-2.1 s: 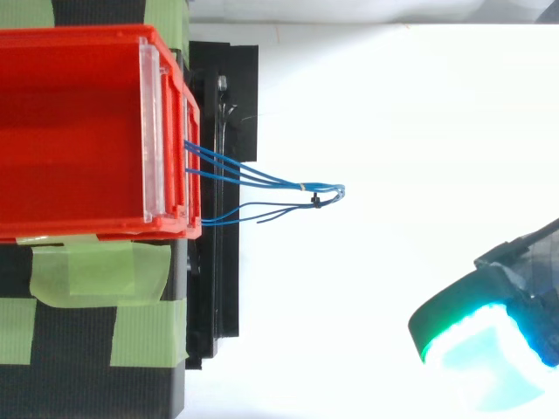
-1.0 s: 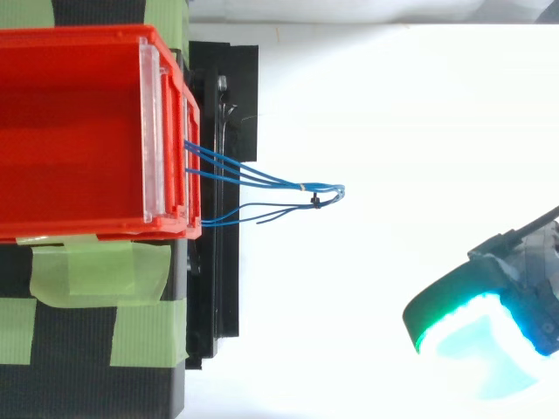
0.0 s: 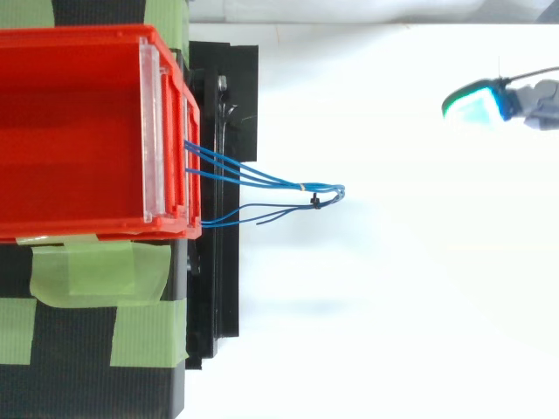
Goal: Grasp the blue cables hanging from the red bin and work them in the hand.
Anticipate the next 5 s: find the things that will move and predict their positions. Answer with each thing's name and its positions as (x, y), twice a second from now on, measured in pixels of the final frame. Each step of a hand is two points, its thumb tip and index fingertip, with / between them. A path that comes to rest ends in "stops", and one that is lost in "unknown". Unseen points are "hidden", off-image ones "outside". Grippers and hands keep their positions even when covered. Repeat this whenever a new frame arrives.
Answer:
blue cable bundle: (278, 187) (278, 187) (278, 187) (279, 191) (281, 203) (278, 218) (289, 222) (300, 225) (311, 229) (315, 224) (318, 221)
five-fingered robot hand: (557, 188)/(454, 126) (553, 99)/(464, 31) (490, 120)/(381, 44) (398, 208)/(285, 121) (366, 290)/(259, 201) (355, 318)/(257, 234) (345, 312)/(247, 234) (335, 306)/(238, 234) (325, 300)/(229, 234) (332, 299)/(242, 257) (332, 302)/(249, 275)

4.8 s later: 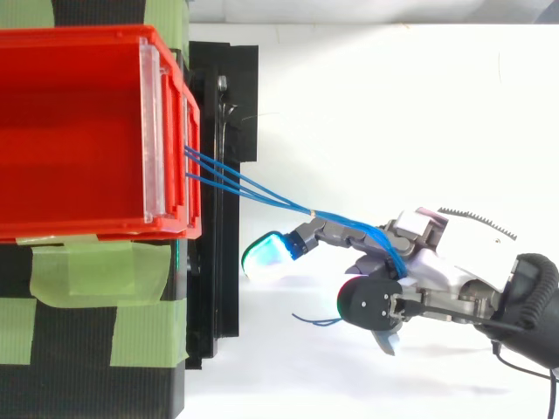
five-fingered robot hand: (336, 299)/(250, 271) (325, 307)/(249, 281) (318, 312)/(248, 287) (318, 312)/(248, 287) (318, 312)/(248, 287) (318, 313)/(248, 287) (317, 313)/(248, 288) (317, 313)/(247, 289) stops

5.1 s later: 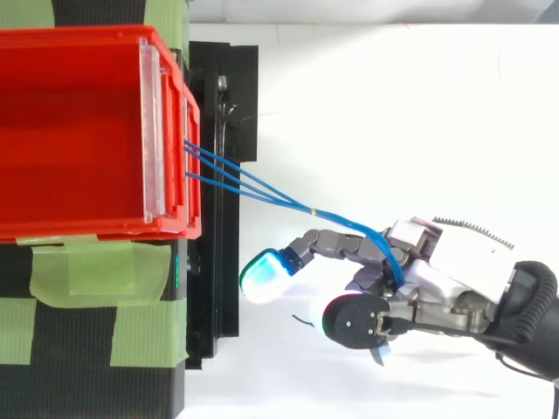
blue cable bundle: (318, 220) (319, 219) (326, 186) (332, 172) (338, 154) (344, 127) (348, 110) (340, 139) (327, 182) (327, 189) (353, 179)
five-fingered robot hand: (315, 315)/(248, 293) (316, 312)/(259, 288) (311, 291)/(264, 268) (310, 298)/(267, 263) (322, 274)/(272, 229) (340, 218)/(280, 169) (348, 181)/(282, 127) (313, 226)/(259, 158) (277, 285)/(229, 197) (275, 290)/(242, 214) (334, 265)/(292, 197)

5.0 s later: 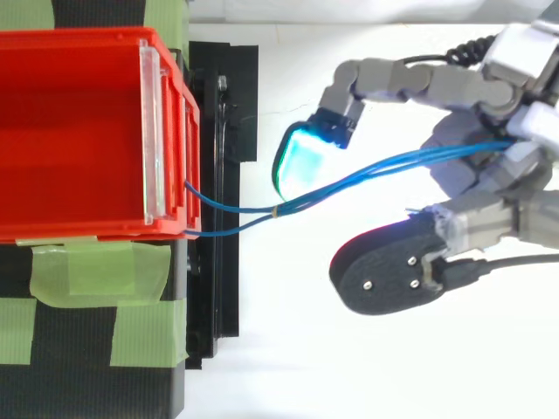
blue cable bundle: (353, 179) (353, 161) (336, 175) (325, 185) (325, 208) (323, 220) (322, 220) (322, 221) (321, 216) (321, 203) (321, 184)
five-fingered robot hand: (334, 265)/(292, 197) (339, 235)/(297, 173) (302, 250)/(268, 176) (279, 258)/(255, 190) (272, 260)/(263, 216) (264, 264)/(268, 231) (260, 266)/(267, 232) (262, 267)/(269, 233) (255, 261)/(269, 230) (256, 237)/(258, 216) (261, 222)/(255, 202)

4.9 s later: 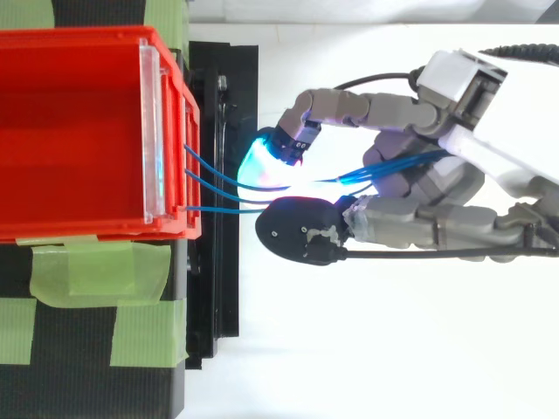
blue cable bundle: (321, 183) (319, 186) (324, 161) (329, 127) (327, 110) (325, 111) (321, 121) (321, 134) (318, 118) (310, 113) (314, 114)
five-fingered robot hand: (261, 214)/(252, 197) (259, 253)/(266, 220) (271, 225)/(278, 189) (271, 181)/(282, 154) (258, 149)/(277, 135) (252, 146)/(273, 133) (246, 161)/(270, 143) (247, 178)/(279, 160) (238, 158)/(267, 147) (233, 142)/(257, 137) (253, 136)/(274, 132)

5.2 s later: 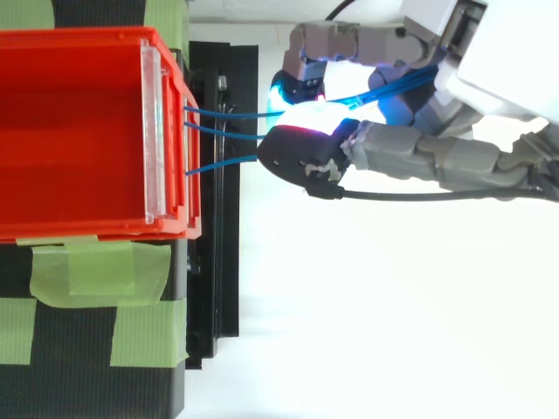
blue cable bundle: (318, 115) (318, 116) (321, 99) (323, 82) (320, 56) (322, 57) (326, 63) (333, 63) (348, 53) (362, 46) (369, 44)
five-fingered robot hand: (268, 135)/(288, 131) (265, 148)/(288, 134) (268, 143)/(293, 117) (270, 136)/(297, 98) (253, 77)/(284, 50) (265, 92)/(295, 48) (272, 105)/(301, 59) (285, 103)/(314, 61) (311, 93)/(336, 54) (339, 85)/(363, 49) (358, 77)/(388, 47)

